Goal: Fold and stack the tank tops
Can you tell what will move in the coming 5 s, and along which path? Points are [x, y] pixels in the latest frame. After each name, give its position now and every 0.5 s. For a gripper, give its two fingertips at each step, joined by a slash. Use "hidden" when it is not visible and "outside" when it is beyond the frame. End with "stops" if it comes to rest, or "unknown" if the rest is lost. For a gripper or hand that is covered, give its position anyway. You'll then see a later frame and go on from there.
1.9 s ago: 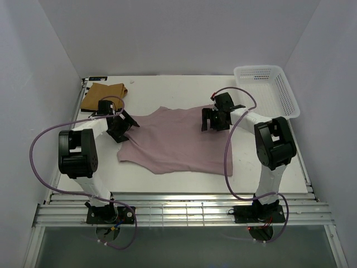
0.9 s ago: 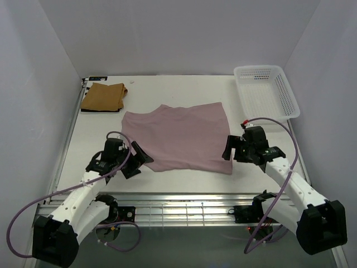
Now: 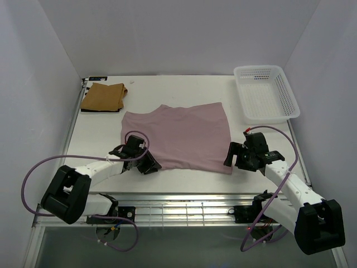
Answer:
pink tank top: [178, 138] [178, 138] [178, 139] [179, 144] [179, 146] [179, 145] [178, 144] stops
robot's left gripper: [157, 170]/[160, 167] [157, 168]/[157, 168] [156, 170]/[156, 170] [155, 170]/[155, 170] [154, 181]/[154, 181] [158, 173]/[158, 173] [160, 160]/[160, 160] [158, 155]/[158, 155] [158, 151]/[158, 151] [153, 151]/[164, 145] [132, 153]/[148, 145]
robot's right gripper: [225, 163]/[241, 167] [223, 167]/[239, 171] [228, 173]/[229, 173] [233, 169]/[233, 169] [234, 178]/[234, 178] [235, 170]/[235, 170] [235, 160]/[235, 160] [235, 156]/[235, 156] [233, 152]/[233, 153] [228, 144]/[235, 146] [220, 144]/[235, 145]

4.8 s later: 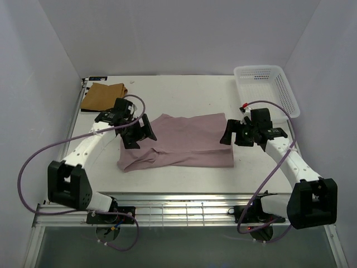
robot's left gripper: [140, 147]/[156, 139] [117, 175]/[131, 162] [118, 175]/[128, 163] [123, 167]/[123, 167] [126, 160]/[126, 160] [126, 147]/[126, 147] [128, 143]/[128, 143] [125, 146]/[129, 140] [113, 144]/[124, 129] [117, 152]/[128, 137] [127, 146]/[136, 132]
robot's right gripper: [221, 141]/[236, 143] [220, 150]/[234, 150] [220, 150]/[235, 150] [221, 151]/[235, 151] [221, 152]/[236, 152] [223, 153]/[238, 153] [223, 153]/[238, 153] [215, 156]/[230, 153] [172, 146]/[185, 137] [154, 148]/[168, 138] [156, 151]/[169, 141]

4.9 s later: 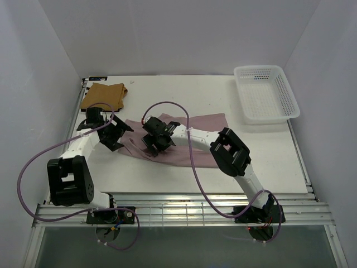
pink tank top: [178, 141] [178, 141] [179, 139] [178, 139] [177, 140] [177, 144] [175, 154] stops
robot's left gripper: [124, 145]/[133, 130] [129, 149]/[138, 135] [129, 148]/[138, 134] [122, 149]/[133, 136] [131, 140]/[142, 127] [130, 152]/[142, 139] [123, 170]/[136, 157] [136, 126]/[150, 116] [153, 129]/[166, 125] [160, 129]/[160, 129] [156, 129]/[156, 129]
robot's right gripper: [156, 152]/[169, 142] [159, 146]/[171, 135] [165, 136]/[176, 125] [164, 142]/[175, 130] [202, 156]/[217, 151] [207, 155]/[221, 154] [211, 171]/[224, 170] [211, 128]/[226, 127] [209, 122]/[225, 121] [210, 124]/[227, 123] [210, 120]/[226, 120]

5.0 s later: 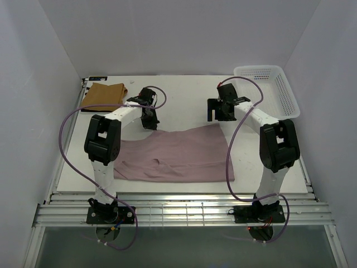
pink tank top: [176, 156] [175, 155] [175, 155] [175, 155] [175, 155] [175, 155] [173, 159] [173, 161] stops
robot's left gripper: [155, 129]/[155, 129] [153, 126]/[153, 126] [153, 127]/[153, 127] [153, 128]/[153, 128] [153, 128]/[153, 128] [152, 130]/[152, 130] [152, 139]/[152, 139] [153, 150]/[153, 150] [151, 163]/[154, 161] [146, 157]/[160, 148] [133, 139]/[147, 130]
robot's right gripper: [210, 120]/[226, 120] [209, 120]/[225, 121] [209, 119]/[219, 120] [210, 121]/[217, 121] [214, 122]/[215, 122] [216, 120]/[216, 120] [222, 130]/[222, 130] [224, 142]/[225, 142] [223, 158]/[229, 158] [215, 152]/[231, 152] [202, 157]/[216, 155]

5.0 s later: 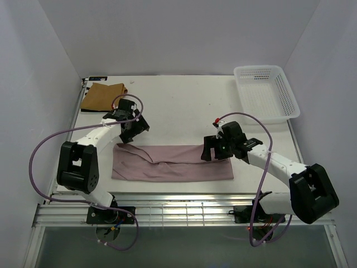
pink tank top: [172, 163] [172, 163] [172, 163] [172, 163] [176, 158] [177, 145] [176, 140] stops
robot's left gripper: [133, 139]/[147, 130] [122, 155]/[136, 144] [119, 153]/[133, 141] [132, 161]/[144, 149] [138, 158]/[149, 145] [150, 115]/[161, 105] [156, 106]/[167, 98] [157, 105]/[169, 98] [151, 133]/[166, 126] [155, 184]/[168, 175] [164, 185]/[170, 181]
robot's right gripper: [202, 157]/[216, 155] [203, 164]/[217, 162] [203, 164]/[217, 161] [204, 150]/[219, 148] [204, 156]/[219, 154] [190, 175]/[204, 174] [176, 179]/[190, 177] [173, 166]/[188, 163] [196, 167]/[211, 166] [196, 178]/[210, 176] [195, 176]/[205, 175]

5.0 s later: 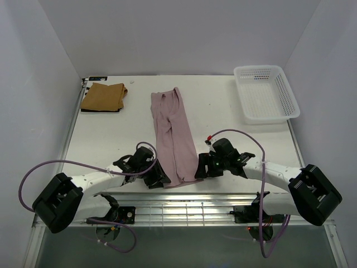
pink tank top: [175, 140] [176, 141] [179, 141] [180, 137] [180, 131] stops
robot's left gripper: [164, 185]/[170, 181] [168, 185]/[168, 185] [171, 191]/[171, 191] [175, 167]/[175, 167] [169, 145]/[169, 145] [167, 136]/[167, 136] [168, 135]/[168, 135] [160, 129]/[171, 121] [152, 137]/[165, 127] [156, 163]/[168, 154] [167, 160]/[168, 159]
robot's right gripper: [195, 176]/[205, 175] [202, 179]/[202, 179] [206, 186]/[206, 186] [203, 162]/[203, 161] [202, 141]/[202, 141] [199, 130]/[199, 130] [197, 128]/[198, 128] [189, 122]/[199, 120] [190, 137]/[202, 132] [196, 153]/[208, 152] [196, 155]/[202, 155]

